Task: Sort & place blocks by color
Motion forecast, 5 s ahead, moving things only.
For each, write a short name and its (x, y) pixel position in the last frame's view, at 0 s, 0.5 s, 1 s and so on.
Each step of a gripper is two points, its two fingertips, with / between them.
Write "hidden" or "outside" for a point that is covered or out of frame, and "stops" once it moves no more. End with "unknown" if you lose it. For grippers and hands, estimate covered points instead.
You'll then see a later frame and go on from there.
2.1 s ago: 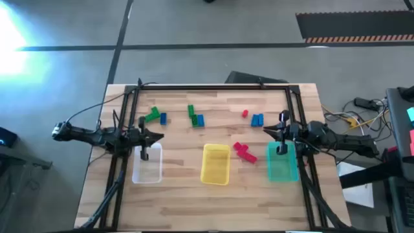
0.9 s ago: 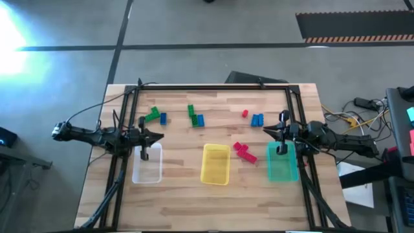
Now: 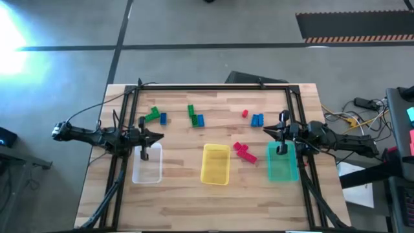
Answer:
robot's left gripper: (164, 137)/(164, 137) (162, 131)/(162, 131) (152, 123)/(152, 123) (141, 115)/(141, 115) stops
robot's right gripper: (261, 131)/(261, 130) (261, 130)/(261, 129) (261, 128)/(261, 128) (262, 117)/(262, 117) (254, 109)/(254, 108) (253, 105)/(254, 105) (250, 106)/(254, 104) (243, 114)/(246, 105) (243, 115)/(248, 107) (243, 117)/(247, 109) (244, 115)/(246, 111)

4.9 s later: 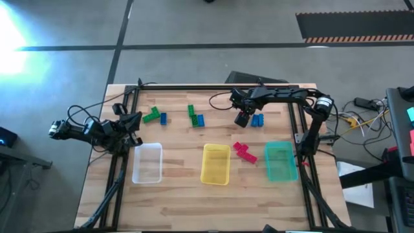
robot's left gripper: (144, 115)/(144, 115) (144, 114)/(144, 114) (144, 114)/(144, 114) (144, 114)/(144, 114) (143, 114)/(143, 114) (143, 114)/(143, 114) (143, 114)/(143, 114) (149, 112)/(149, 112) (171, 106)/(171, 106) (185, 109)/(185, 109) (187, 106)/(187, 106)
robot's right gripper: (243, 115)/(246, 111) (243, 113)/(245, 109) (235, 116)/(237, 112) (222, 137)/(223, 132) (214, 156)/(214, 151) (216, 163)/(216, 158) (218, 163)/(218, 155) (226, 163)/(226, 154) (237, 150)/(238, 141) (254, 142)/(254, 132) (260, 140)/(260, 131)

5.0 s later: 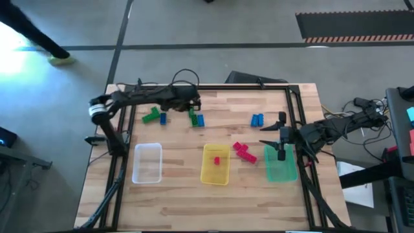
robot's left gripper: (187, 106)/(187, 106) (195, 107)/(195, 107) (191, 107)/(197, 108) (187, 108)/(195, 109) (186, 110)/(194, 111) (187, 109)/(191, 110) (189, 99)/(194, 101) (174, 122)/(174, 128) (161, 148)/(159, 153) (151, 153)/(149, 159) (146, 151)/(145, 157)

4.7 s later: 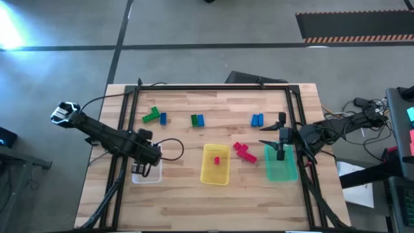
robot's left gripper: (149, 152)/(147, 158) (146, 151)/(145, 157) (146, 150)/(145, 158) (158, 148)/(158, 157) (174, 120)/(181, 124) (172, 115)/(179, 117) (160, 119)/(167, 120) (159, 120)/(166, 121) (158, 119)/(168, 120) (160, 120)/(171, 121) (163, 121)/(169, 121)

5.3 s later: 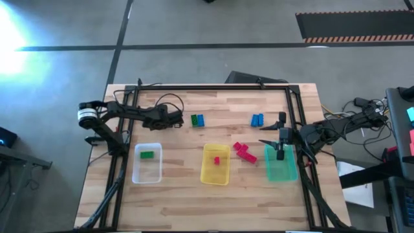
blue block: hidden hidden (210, 128) (221, 139) (223, 139) (223, 140) (223, 142) (224, 142) hidden hidden hidden
robot's left gripper: (164, 121)/(169, 121) (180, 118)/(184, 120) (211, 128)/(213, 134) (221, 137)/(221, 143) (223, 137)/(223, 144) (223, 139)/(223, 145) (223, 138)/(223, 147) (223, 137)/(223, 150) (208, 127)/(210, 141) (202, 117)/(206, 130) (203, 117)/(206, 131)
robot's right gripper: (259, 140)/(260, 130) (256, 140)/(257, 130) (247, 140)/(248, 130) (237, 142)/(238, 132) (225, 144)/(227, 134) (219, 145)/(221, 135) (218, 144)/(219, 138) (219, 144)/(220, 138) (239, 144)/(240, 139) (280, 167)/(280, 162) (279, 163)/(279, 156)

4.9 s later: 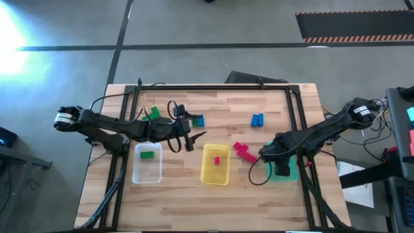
robot's left gripper: (203, 117)/(206, 131) (203, 117)/(206, 131) (202, 118)/(206, 131) (197, 115)/(203, 126) (191, 117)/(198, 122) (196, 120)/(197, 120) (197, 121)/(197, 121) (190, 122)/(190, 122) (189, 120)/(190, 120) (187, 121)/(194, 123) (186, 119)/(195, 122)
robot's right gripper: (279, 162)/(279, 157) (276, 163)/(277, 155) (258, 150)/(259, 144) (237, 145)/(237, 143) (242, 137)/(242, 137) stops

